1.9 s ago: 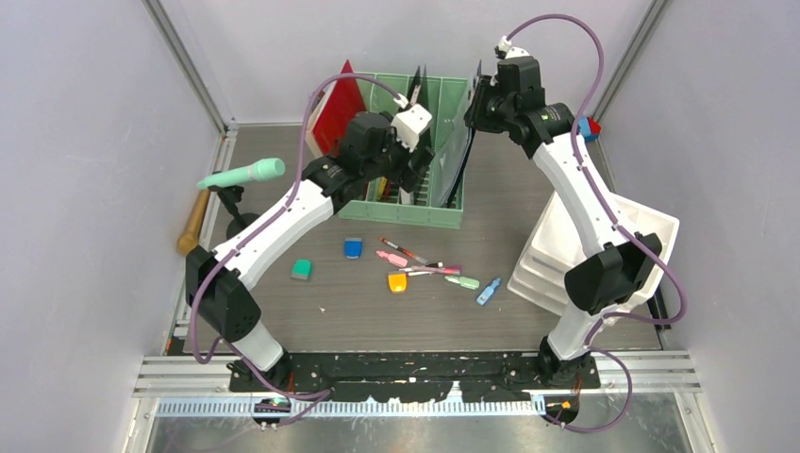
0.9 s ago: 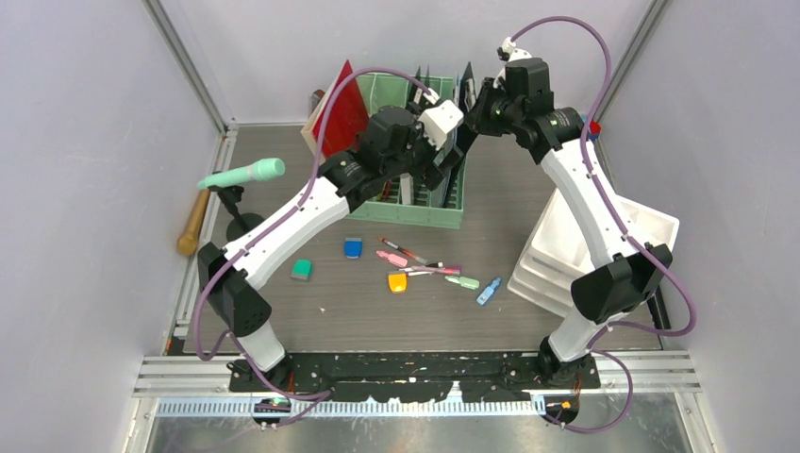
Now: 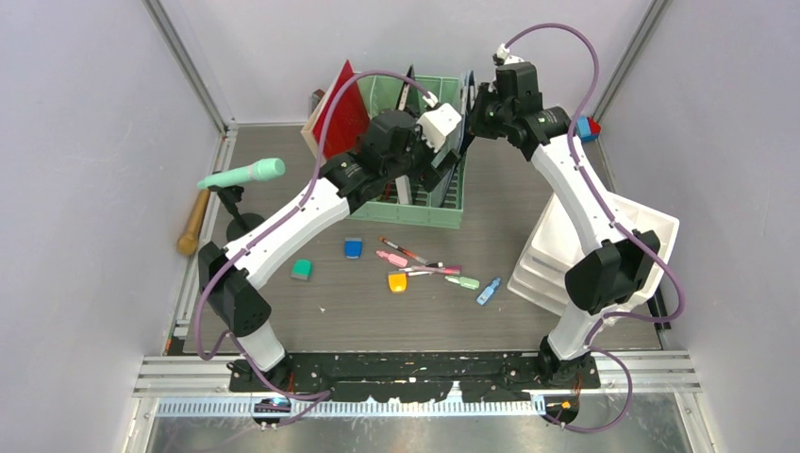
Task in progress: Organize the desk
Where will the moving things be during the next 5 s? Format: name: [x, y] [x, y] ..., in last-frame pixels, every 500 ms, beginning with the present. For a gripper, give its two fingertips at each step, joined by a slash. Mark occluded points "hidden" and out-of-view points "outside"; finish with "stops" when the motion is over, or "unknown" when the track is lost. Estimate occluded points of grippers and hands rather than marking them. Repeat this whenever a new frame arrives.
green file organizer: [408, 150] [408, 150] [408, 150] [408, 150] [408, 150] [408, 150] [408, 149] [406, 143] [404, 134] stops
dark binder: [406, 135] [406, 135] [406, 135] [406, 135] [406, 135] [406, 135] [406, 135] [404, 127] [404, 118] [407, 115] [409, 114]
black clipboard with pale blue sheet: [458, 139] [461, 141] [463, 141] [464, 141] [464, 141] [464, 141] [465, 140] [466, 131] [464, 121] stops
robot's left gripper: [420, 140]/[447, 168] [415, 135]/[443, 164] [406, 133]/[435, 164] [360, 162]/[388, 200] [311, 218]/[334, 255] [307, 208]/[338, 236] [302, 203]/[335, 229] [299, 201]/[333, 227] [297, 201]/[332, 227] [297, 200]/[331, 226] [304, 193]/[337, 221]
robot's right gripper: [464, 124]/[468, 125] [457, 120]/[477, 123] [464, 110]/[491, 112] [467, 143]/[497, 129] [440, 220]/[460, 196] [449, 223]/[470, 204] [433, 247]/[445, 230] [418, 231]/[429, 214] [403, 215]/[416, 200] [404, 207]/[419, 191] [425, 193]/[449, 170]

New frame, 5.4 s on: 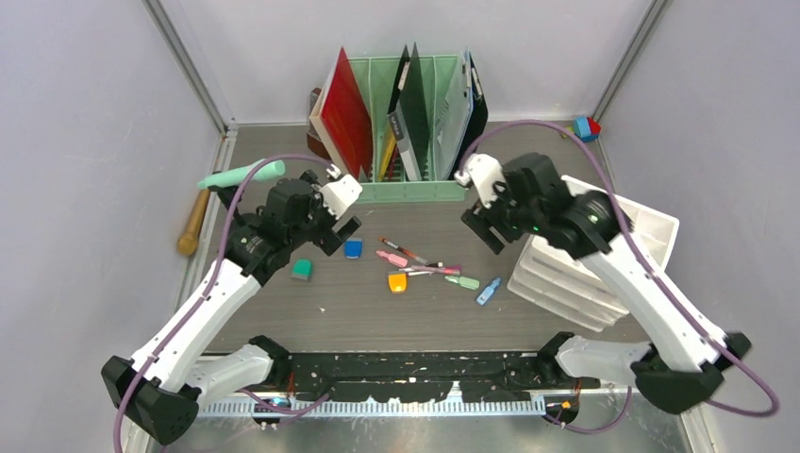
white drawer unit: [592, 254] [592, 254] [592, 254] [580, 250] [559, 241] [532, 225] [527, 220] [527, 218] [521, 219] [508, 228] [505, 230]
clear plastic drawer: [595, 250] [595, 250] [595, 250] [582, 246] [560, 237] [530, 221] [525, 216] [524, 214] [519, 215] [505, 223] [503, 225]
blue highlighter: [488, 292] [488, 292] [488, 292] [485, 290] [482, 289] [482, 289] [482, 289] [483, 290] [484, 292] [483, 307] [481, 311]
robot's left gripper: [313, 199]/[343, 229] [319, 201]/[347, 231] [323, 203]/[351, 233] [329, 202]/[356, 232] [330, 201]/[357, 231] [335, 204]/[361, 233] [340, 205]/[365, 235] [341, 204]/[366, 235] [346, 206]/[370, 237] [388, 221]/[412, 245] [449, 248]/[467, 253]
robot's right gripper: [483, 232]/[506, 204] [535, 218]/[570, 204] [524, 220]/[558, 213] [514, 211]/[542, 209] [495, 191]/[518, 194] [471, 173]/[492, 181] [492, 141]/[525, 148] [596, 127]/[632, 145] [571, 165]/[593, 183] [552, 186]/[574, 198] [545, 194]/[566, 205]

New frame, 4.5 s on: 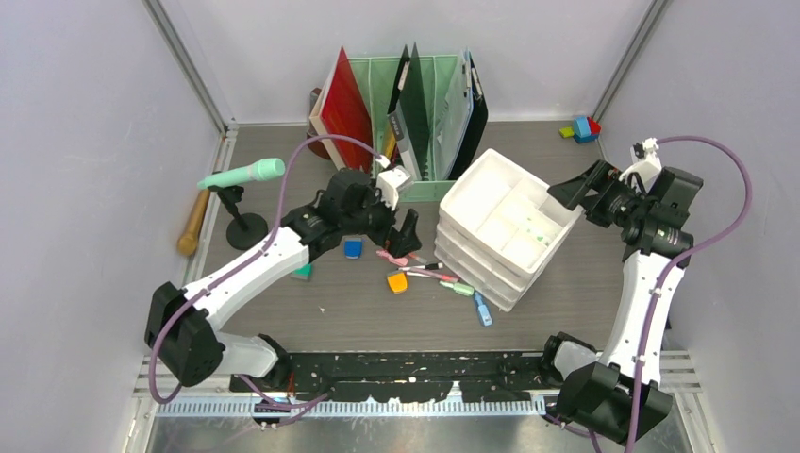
clear plastic drawer: [504, 224] [503, 225] [501, 225] [504, 222] [508, 219] [508, 219] [509, 218] [504, 219] [498, 219] [501, 211] [505, 203]
robot's left gripper: [396, 222]/[421, 245] [453, 252]/[471, 255] [464, 250]/[478, 250] [473, 247]/[487, 247] [477, 241]/[486, 238] [477, 240]/[484, 236] [479, 240]/[484, 235] [472, 243]/[475, 239] [468, 244]/[472, 243] [470, 244]/[473, 243] [474, 232]/[478, 230]
robot's right gripper: [550, 189]/[572, 200] [545, 195]/[565, 206] [543, 197]/[562, 209] [544, 202]/[566, 212] [546, 203]/[569, 214] [544, 206]/[566, 216] [545, 206]/[567, 216] [543, 207]/[566, 218] [545, 207]/[567, 216] [555, 212]/[574, 216] [559, 209]/[562, 209]

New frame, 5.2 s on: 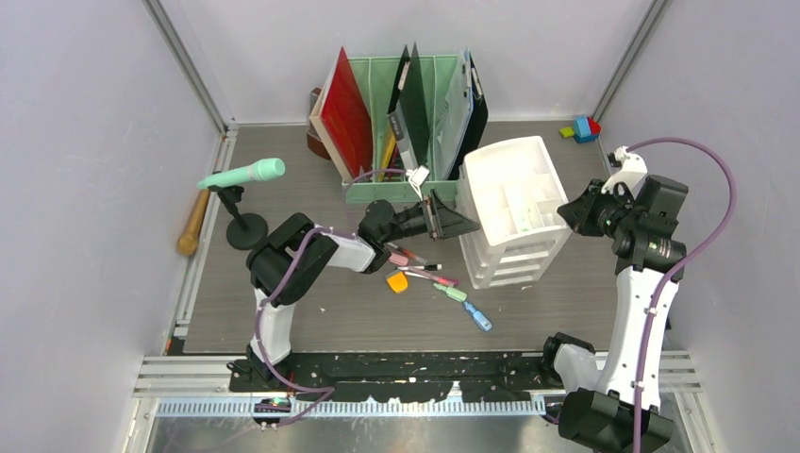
robot's left gripper: [476, 228]/[479, 225] [482, 224]/[485, 220] [472, 226]/[473, 224] [473, 226]/[475, 225] [480, 217]/[482, 216] [480, 218]/[483, 216] [488, 218]/[490, 213] [485, 218]/[485, 214] [480, 218]/[481, 214] [486, 213]/[488, 208] [490, 215]/[490, 207]
robot's right gripper: [563, 209]/[566, 209] [568, 207]/[571, 207] [574, 207]/[577, 206] [575, 207]/[579, 207] stops

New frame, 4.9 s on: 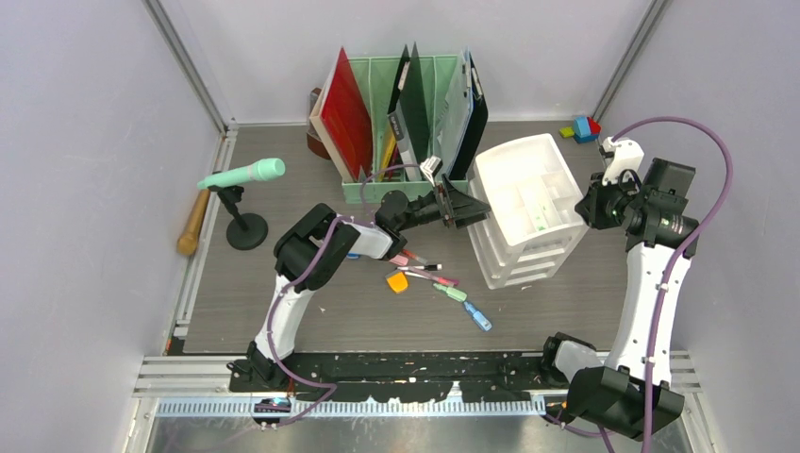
robot's left gripper: [490, 215]/[490, 207] [489, 220]/[489, 210] [482, 224]/[482, 214] [470, 213]/[474, 218] [475, 192]/[475, 231] [493, 223]/[472, 258] [491, 222]/[470, 255] [491, 220]/[470, 253] [496, 216]/[473, 248] [497, 220]/[470, 246] [492, 224]/[461, 244]

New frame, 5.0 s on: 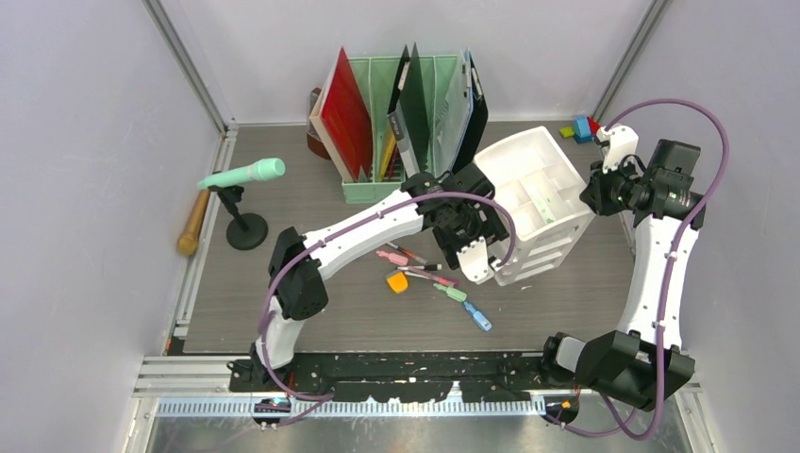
clear plastic drawer: [524, 198] [510, 202] [497, 207] [488, 210] stops
orange eraser: [398, 283] [398, 283] [398, 283] [398, 283] [398, 283] [399, 282] hidden hidden hidden [474, 201] [474, 201]
robot's left gripper: [492, 224]/[461, 244] [478, 231]/[447, 249] [472, 234]/[439, 259] [450, 204]/[442, 249] [387, 251]/[397, 288] [388, 258]/[403, 290] [390, 270]/[404, 297] [398, 257]/[405, 276] [448, 183]/[458, 204] [460, 179]/[475, 207] [390, 174]/[411, 211]

